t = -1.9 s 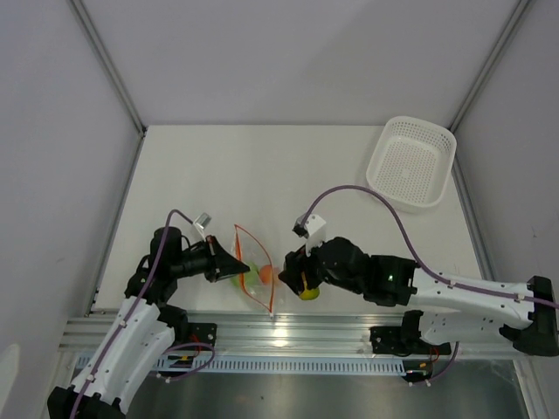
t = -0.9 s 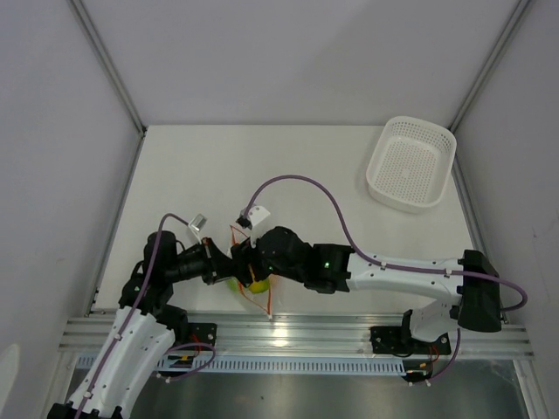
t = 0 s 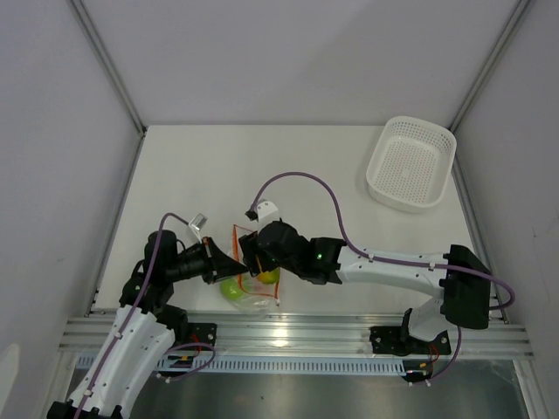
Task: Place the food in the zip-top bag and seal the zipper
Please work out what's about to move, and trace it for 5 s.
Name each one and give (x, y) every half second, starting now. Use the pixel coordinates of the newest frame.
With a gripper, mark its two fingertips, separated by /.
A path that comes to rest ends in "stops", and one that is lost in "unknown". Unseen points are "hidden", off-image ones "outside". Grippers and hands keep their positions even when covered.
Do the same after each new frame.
clear zip-top bag with orange zipper: (252, 272) (251, 272) (250, 272) (249, 272) (246, 271) (252, 268) (279, 273) (286, 279) (284, 280) (279, 280) (276, 279)
yellow-green mango: (267, 271) (249, 261) (246, 261) (246, 261) (243, 260) (250, 262) (276, 275) (282, 277) (279, 275) (274, 272) (272, 271)
green apple: (233, 287) (232, 290) (231, 290) (231, 290) (233, 292) (251, 292) (289, 301) (296, 305) (292, 305) (285, 303) (280, 302)
red-orange peach: (262, 276) (259, 277) (259, 278) (258, 278) (257, 276) (271, 277) (305, 285) (312, 290) (309, 292) (303, 291) (299, 291)
robot's left gripper: (247, 268)/(247, 268) (247, 269)/(247, 269) (248, 268)/(248, 268) (248, 267)/(248, 267) (247, 266)/(247, 266) (223, 251)/(233, 248) (207, 246)/(228, 243) (227, 259)/(242, 242) (235, 269)/(241, 243) (238, 268)/(240, 238) (239, 257)/(240, 239)
robot's right gripper: (244, 259)/(265, 247) (240, 257)/(267, 241) (266, 268)/(290, 254) (268, 304)/(284, 286) (273, 293)/(274, 292) (271, 270)/(272, 270) (298, 269)/(299, 269) (308, 278)/(309, 278) (309, 281)/(309, 281) (308, 286)/(308, 285) (305, 289)/(306, 288)

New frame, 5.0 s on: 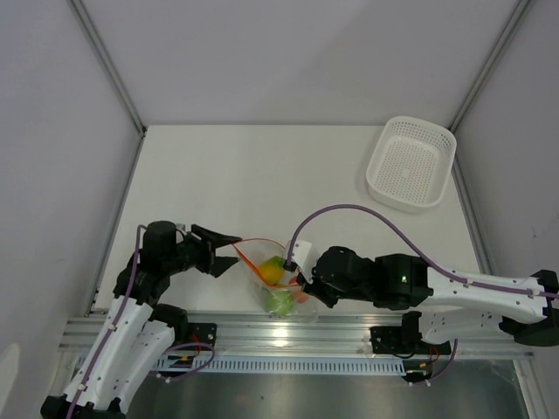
clear zip-top bag with orange zipper: (276, 279) (275, 279) (273, 275) (271, 265) (267, 251) (267, 264) (265, 269) (265, 269) (268, 270) stops
yellow-green mango: (272, 271) (270, 270) (266, 267) (260, 259) (252, 245) (252, 256) (252, 261) (253, 262) (257, 264) stops
green apple: (280, 302) (279, 302) (275, 297) (273, 285) (272, 260) (271, 277) (270, 285) (270, 285) (273, 287) stops
red-orange peach: (299, 291) (297, 291) (295, 288) (297, 280) (297, 251) (295, 268) (295, 276) (296, 278) (299, 282) (302, 285) (298, 286)
robot's left gripper: (239, 257)/(240, 239) (240, 255)/(241, 232) (244, 238)/(245, 234) (241, 228)/(241, 228) (227, 243)/(227, 243) (212, 250)/(220, 246) (215, 224)/(233, 241) (257, 228)/(270, 261) (275, 225)/(288, 261) (281, 229)/(290, 267) (286, 235)/(293, 273)
robot's right gripper: (305, 289)/(306, 288) (304, 291)/(304, 290) (302, 293)/(302, 292) (311, 270)/(311, 270) (311, 256)/(312, 256) (306, 268)/(307, 267) (303, 269)/(303, 268) stops

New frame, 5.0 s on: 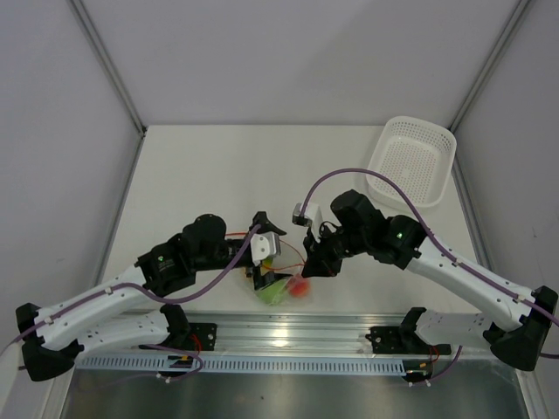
clear zip-top bag with orange zipper: (270, 269) (270, 271) (270, 273) (268, 280) (266, 289) (265, 292) (265, 296) (267, 297) stops
yellow-green mango: (259, 264) (257, 267) (255, 269) (253, 273) (252, 283) (249, 290) (248, 295) (250, 297) (253, 299) stops
green apple: (273, 291) (273, 290) (273, 289) (273, 292) (273, 301) (274, 304) (275, 307) (276, 310) (278, 312) stops
red-orange peach: (298, 286) (298, 285) (299, 283) (298, 284) (297, 289) (296, 289) (295, 291) (299, 294) (302, 297) stops
robot's left gripper: (286, 235)/(293, 273) (291, 239)/(297, 275) (287, 252)/(292, 269) (284, 263)/(287, 269) (288, 273)/(288, 273) (288, 274)/(288, 274) (285, 274)/(289, 283) (294, 280)/(294, 280) (290, 280)/(290, 280) stops
robot's right gripper: (303, 273)/(303, 272) (303, 273)/(303, 273) (303, 271)/(303, 271) (301, 267)/(313, 247) (304, 271)/(312, 258) (306, 273)/(309, 267) (302, 274)/(302, 274) (302, 275)/(303, 272) (303, 274)/(303, 274) stops

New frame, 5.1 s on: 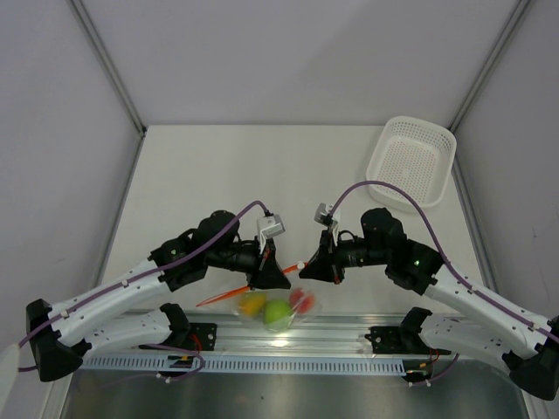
clear zip-top bag with orange zipper: (269, 300) (266, 298) (266, 296) (266, 296) (266, 297) (260, 299) (257, 299) (254, 301) (257, 299) (250, 302) (250, 302)
yellow-green mango: (253, 302) (251, 299) (251, 298) (251, 298) (252, 299) (248, 299) (242, 299) (239, 300) (244, 298) (234, 299) (234, 299)
green apple: (278, 314) (277, 311) (276, 311) (277, 310) (279, 310) (275, 304) (268, 310) (265, 312) (271, 306) (260, 310) (259, 310)
red-orange peach: (301, 300) (300, 296) (300, 296) (300, 294) (301, 293) (294, 286) (291, 293) (288, 299) (292, 291) (283, 297) (283, 297)
robot's left gripper: (290, 284)/(290, 284) (294, 265)/(296, 275) (298, 255)/(301, 267) (300, 259)/(300, 259) (299, 259)/(299, 260) (294, 263)/(294, 263) (294, 267)/(294, 267) (293, 270)/(293, 270) (293, 266)/(293, 266) (287, 271)/(287, 271) (288, 272)/(288, 272)
robot's right gripper: (299, 274)/(299, 274) (298, 274)/(298, 274) (295, 272)/(295, 272) (295, 272)/(295, 272) (298, 269)/(298, 269) (299, 266)/(299, 266) (294, 273)/(294, 270) (292, 277)/(292, 277) (296, 267)/(296, 267) (300, 262)/(300, 262) (291, 280)/(292, 275)

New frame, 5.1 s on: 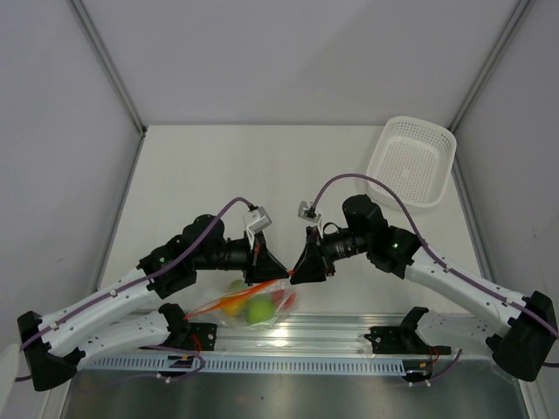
clear zip-top bag with orange zipper: (250, 302) (250, 302) (250, 301) (257, 297) (257, 300) (257, 301) (262, 299) (271, 295) (278, 287) (279, 284) (278, 278)
yellow-green mango: (234, 299) (234, 299) (234, 298) (240, 298) (241, 298) (241, 299) (245, 298) (252, 298) (259, 292) (260, 289) (261, 283)
green apple: (259, 310) (259, 310) (259, 311) (267, 310) (267, 311) (267, 312) (271, 311) (278, 309) (283, 303) (284, 301) (284, 298)
red-orange peach: (283, 297) (283, 297) (282, 296) (288, 294) (290, 296) (290, 297) (294, 296) (300, 295) (305, 289) stops
robot's left gripper: (288, 272)/(288, 273) (288, 273)/(288, 274) (286, 270)/(286, 270) (286, 269)/(286, 269) (285, 272)/(285, 272) (285, 273)/(285, 274) (278, 272)/(278, 272) (265, 275)/(265, 275) (244, 271)/(244, 272) (228, 269)/(230, 270) (216, 265)/(231, 272)
robot's right gripper: (290, 281)/(290, 277) (285, 286)/(285, 286) (285, 274)/(285, 274) (293, 265)/(293, 265) (293, 276)/(295, 270) (289, 276)/(289, 275) (295, 269)/(295, 269) (306, 265)/(306, 265) (315, 252)/(315, 252) (319, 248)/(319, 248) (319, 247)/(319, 247)

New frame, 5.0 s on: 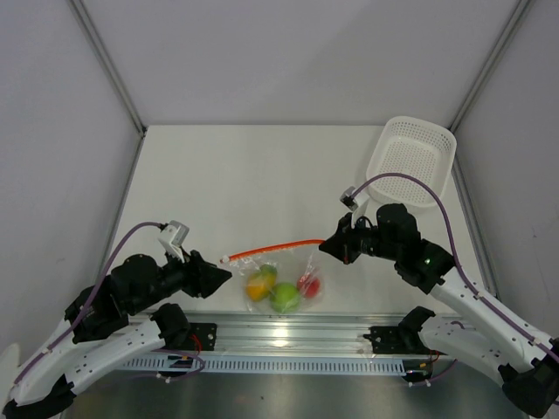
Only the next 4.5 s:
clear zip-top bag with orange zipper: (279, 278) (274, 278) (271, 261) (268, 240) (269, 223) (281, 208) (285, 205) stops
yellow-green mango: (261, 283) (259, 281) (256, 276) (255, 257) (253, 237) (259, 213) (263, 206) stops
green apple: (285, 298) (281, 299) (278, 292) (276, 269) (273, 250) (276, 227) (278, 220) stops
red-orange peach: (308, 285) (304, 285) (301, 280) (298, 262) (297, 247) (299, 233) stops
robot's left gripper: (217, 265)/(230, 271) (207, 257)/(231, 267) (207, 258)/(228, 268) (208, 266)/(227, 275) (213, 274)/(229, 284) (212, 277)/(227, 286) (219, 276)/(236, 285) (230, 272)/(250, 280) (248, 264)/(270, 272) (258, 272)/(274, 278)
robot's right gripper: (319, 246)/(319, 246) (315, 247)/(315, 247) (302, 222)/(302, 222) (299, 202)/(299, 202) (299, 189)/(299, 189) (313, 186)/(313, 186) (314, 184)/(331, 187) (321, 173)/(348, 178) (328, 238)/(355, 241) (330, 258)/(353, 264)

